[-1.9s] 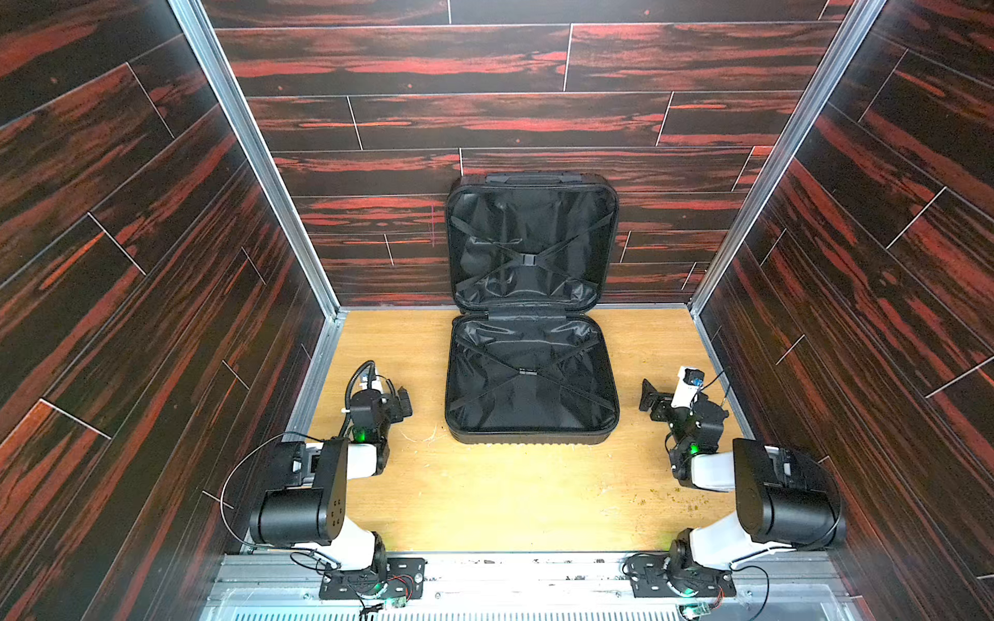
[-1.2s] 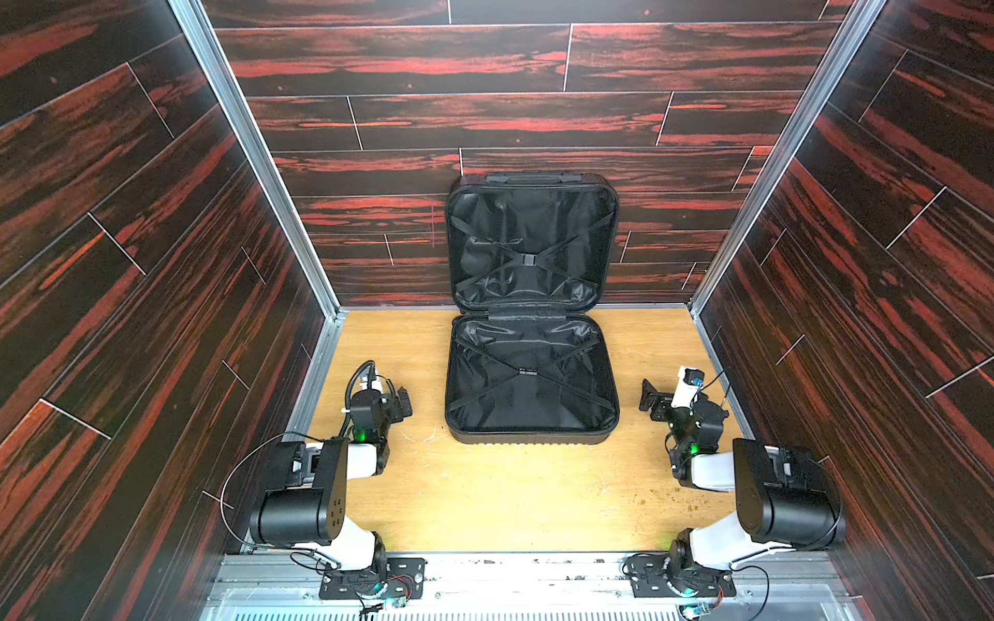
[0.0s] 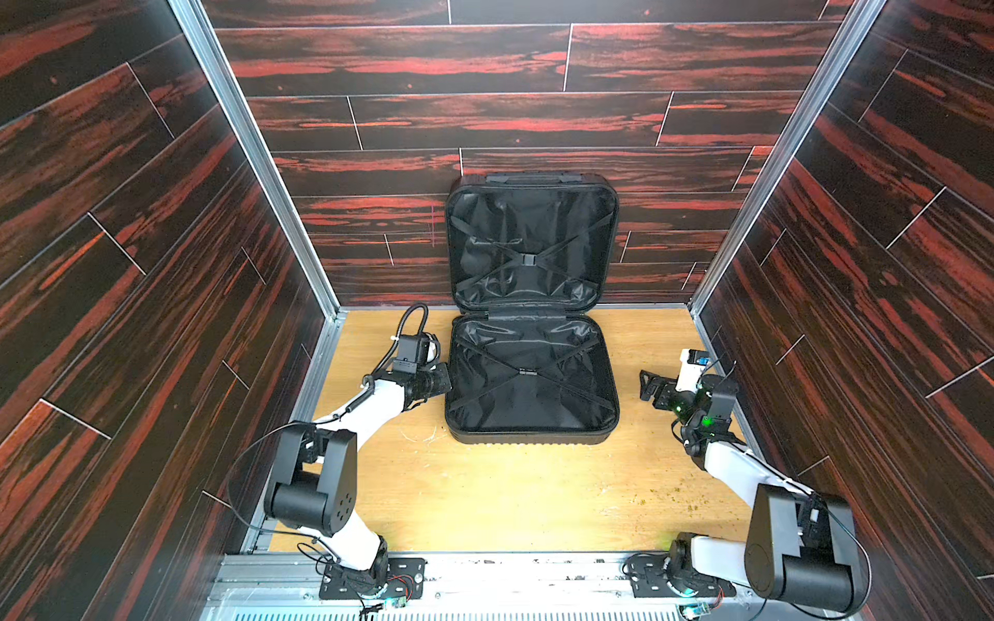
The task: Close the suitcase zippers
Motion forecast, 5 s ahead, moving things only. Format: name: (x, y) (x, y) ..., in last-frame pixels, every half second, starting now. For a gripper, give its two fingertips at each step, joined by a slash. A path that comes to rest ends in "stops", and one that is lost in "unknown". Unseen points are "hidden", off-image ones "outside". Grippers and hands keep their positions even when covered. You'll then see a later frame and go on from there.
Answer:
black hard-shell suitcase: (531, 310) (530, 310) (530, 312) (530, 314) (530, 315) (528, 324) (516, 363) (509, 379) (508, 383) (482, 379) (466, 379)
left gripper: (452, 382)/(449, 368) (450, 383)/(447, 369) (449, 387)/(446, 373) (449, 388)/(446, 374) (449, 388)/(446, 374) (447, 391)/(444, 377) (434, 411)/(431, 397) (418, 428)/(412, 415) (414, 422)/(404, 410) (432, 415)/(423, 403) (447, 410)/(440, 399)
right gripper: (640, 397)/(643, 371) (640, 351)/(638, 324) (624, 301)/(620, 275) (620, 267)/(617, 242) (616, 266)/(614, 242) (623, 300)/(620, 275) (612, 372)/(611, 347) (617, 397)/(607, 368) (611, 407)/(608, 383) (574, 421)/(571, 403) (547, 430)/(544, 415)

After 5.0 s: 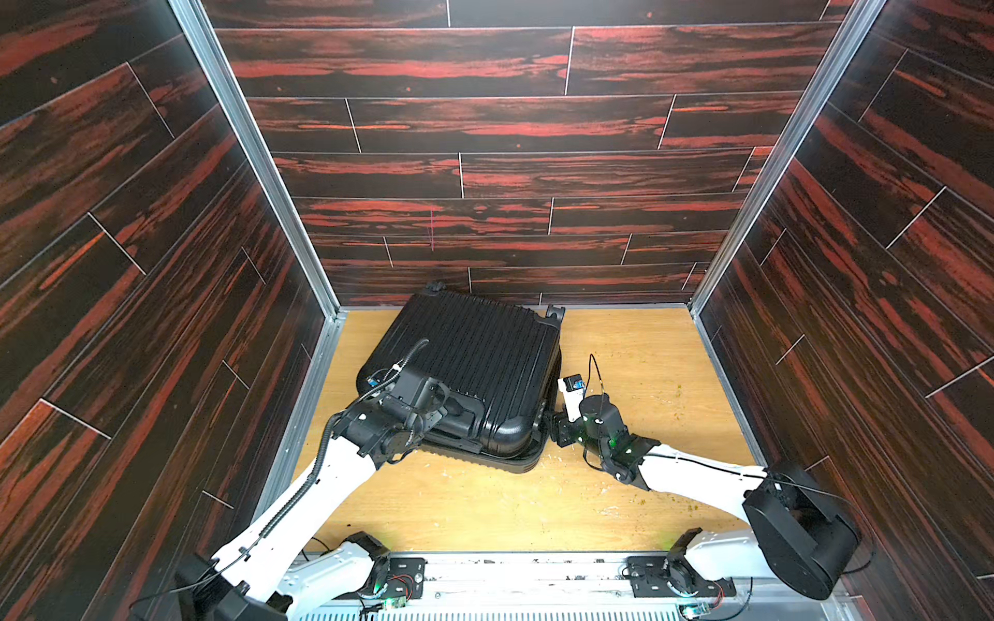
black hard-shell suitcase: (466, 379) (472, 383) (482, 389) (500, 397) (508, 393) (503, 393) (495, 393) (491, 393) (486, 393) (477, 392) (474, 391)
left gripper: (447, 410)/(440, 399) (447, 418)/(440, 408) (442, 417)/(436, 407) (435, 401)/(432, 390) (441, 369)/(441, 359) (435, 387)/(435, 374) (434, 377)/(434, 364) (432, 371)/(432, 359) (425, 366)/(425, 356) (415, 366)/(415, 356) (412, 366)/(412, 356)
right gripper: (547, 430)/(544, 415) (586, 417)/(581, 394) (619, 407)/(615, 380) (632, 399)/(629, 374) (609, 396)/(598, 374) (596, 415)/(584, 393) (590, 420)/(575, 398) (591, 426)/(577, 402) (601, 444)/(590, 421) (593, 466)/(579, 443) (586, 483)/(570, 459)

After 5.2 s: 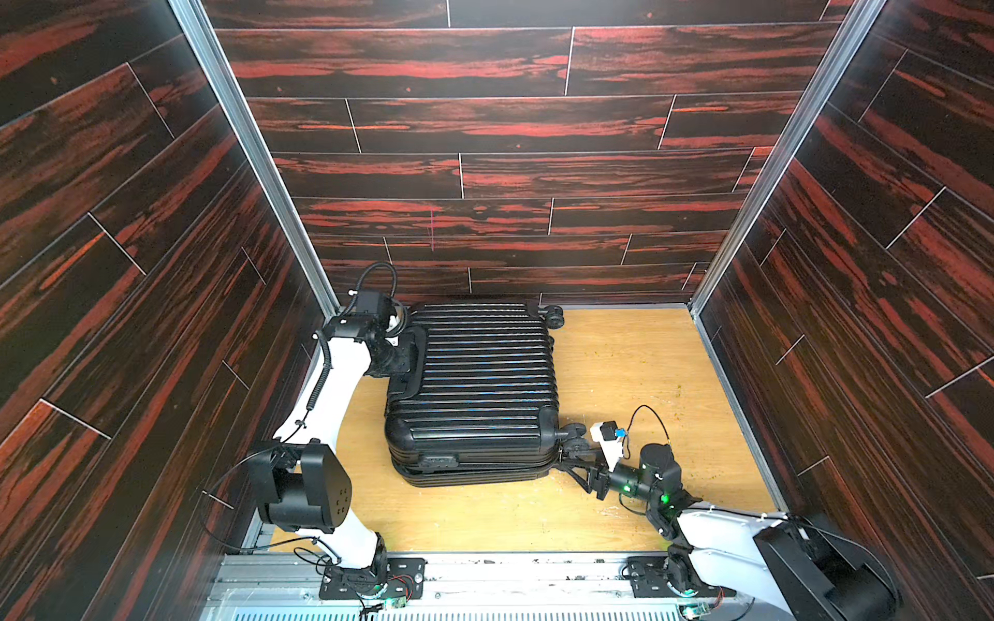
right gripper: (584, 487)/(567, 464) (579, 484)/(562, 463) (574, 476)/(557, 456) (568, 467)/(556, 452) (565, 462)/(557, 451) (564, 460)/(557, 452) (560, 461)/(555, 452) (559, 460)/(553, 452) (557, 457)/(553, 451) stops

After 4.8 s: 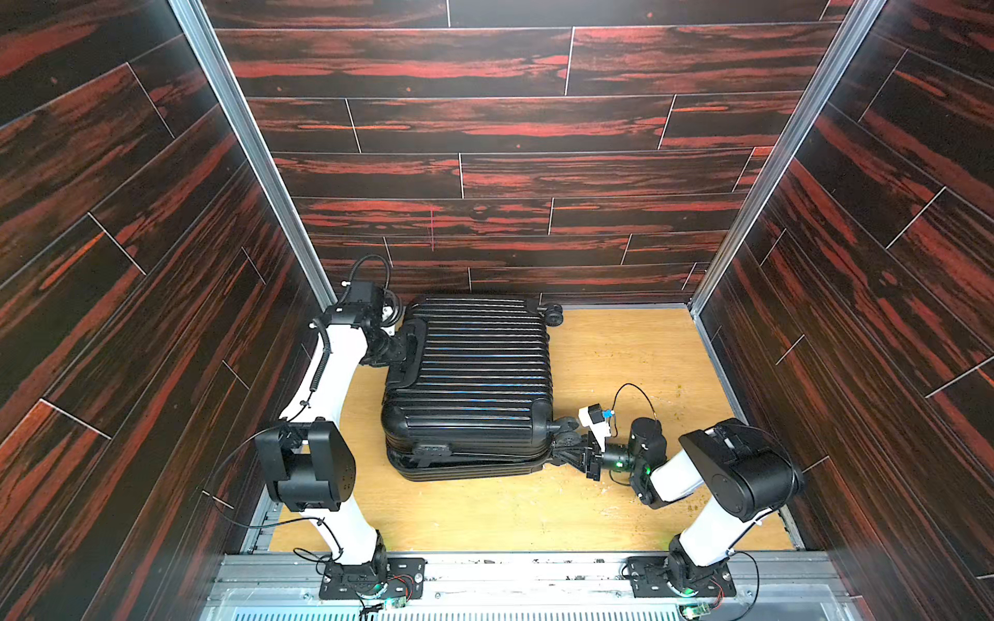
black hard-shell suitcase: (469, 387) (469, 387) (469, 387) (469, 387) (469, 387) (469, 387) (471, 387) (478, 382) (486, 377) stops
left gripper: (405, 357)/(405, 346) (405, 357)/(405, 346) (405, 357)/(405, 346) (405, 358)/(405, 347) (416, 365)/(418, 351) (468, 403)/(478, 380) (517, 461)/(523, 450) (562, 442)/(565, 430) (576, 433)/(579, 421) (531, 402)/(532, 386) (435, 342)/(432, 318)

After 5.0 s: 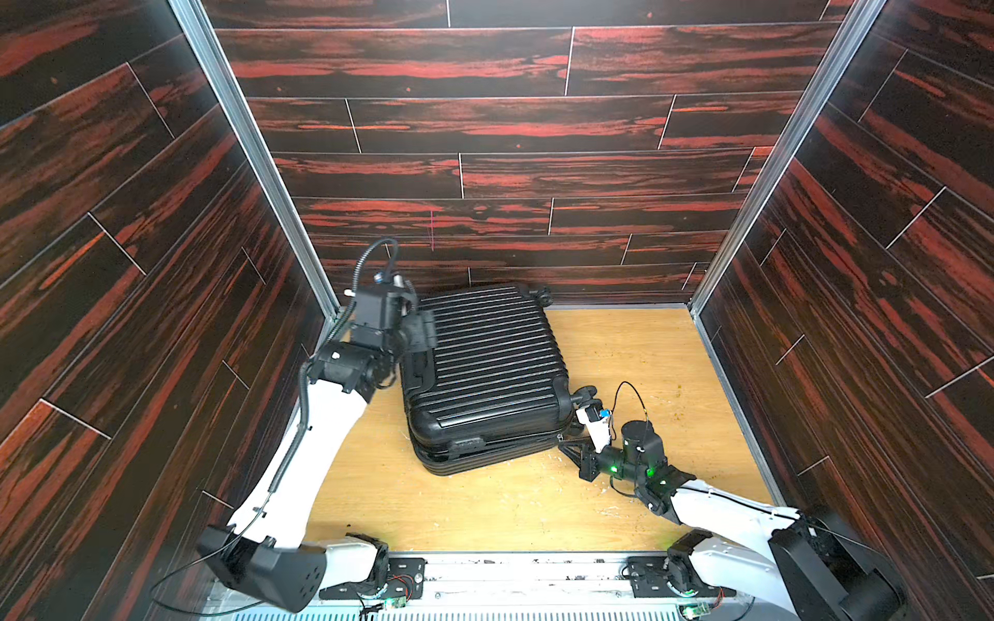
black hard-shell suitcase: (488, 377) (488, 377) (488, 377) (488, 379) (491, 382) (492, 385) (498, 386) (512, 378) (514, 377) (514, 377) (506, 382)
left gripper: (435, 342)/(432, 318) (425, 362)/(424, 346) (426, 371)/(424, 357) (427, 380)/(424, 368) (439, 397)/(434, 386) (450, 412)/(444, 403) (459, 388)/(452, 367) (446, 405)/(456, 386) (455, 424)/(469, 410) (467, 429)/(480, 418) (469, 433)/(481, 423)
right gripper: (561, 450)/(558, 439) (558, 449)/(555, 439) (556, 447)/(554, 439) (551, 446)/(550, 438) (529, 454)/(527, 446) (513, 466)/(511, 458) (531, 465)/(531, 457) (573, 445)/(572, 438) (579, 442)/(578, 435) stops

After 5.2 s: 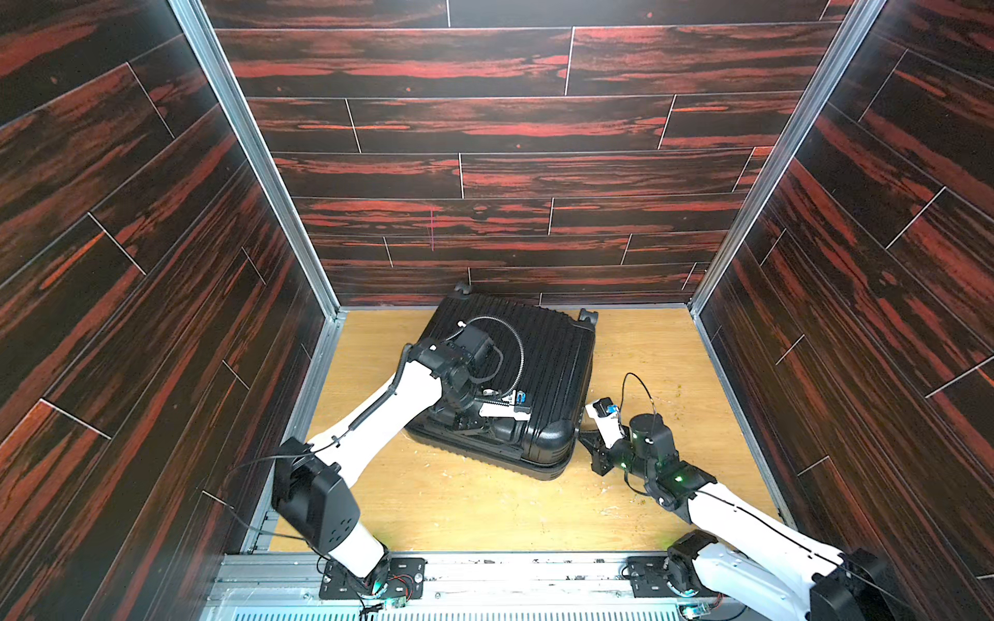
black hard-shell suitcase: (503, 383) (478, 387) (475, 382) (474, 380) (474, 379) (475, 378) (478, 377) (480, 375) stops
left gripper: (469, 435)/(481, 425) (461, 449)/(477, 439) (473, 437)/(487, 427) (483, 429)/(496, 418) (489, 425)/(502, 415) (496, 423)/(508, 412) (510, 415)/(520, 404) (522, 405)/(531, 394) (528, 396)/(537, 386) (537, 382)/(545, 371) (534, 374)/(544, 362)
right gripper: (578, 436)/(576, 430) (568, 438)/(567, 432) (562, 442)/(561, 436) (553, 442)/(552, 435) (547, 439)/(545, 433) (541, 439)/(539, 433) (532, 440)/(530, 434) (521, 443)/(520, 437) (515, 449)/(513, 443) (508, 458)/(506, 452) (508, 460)/(506, 453)

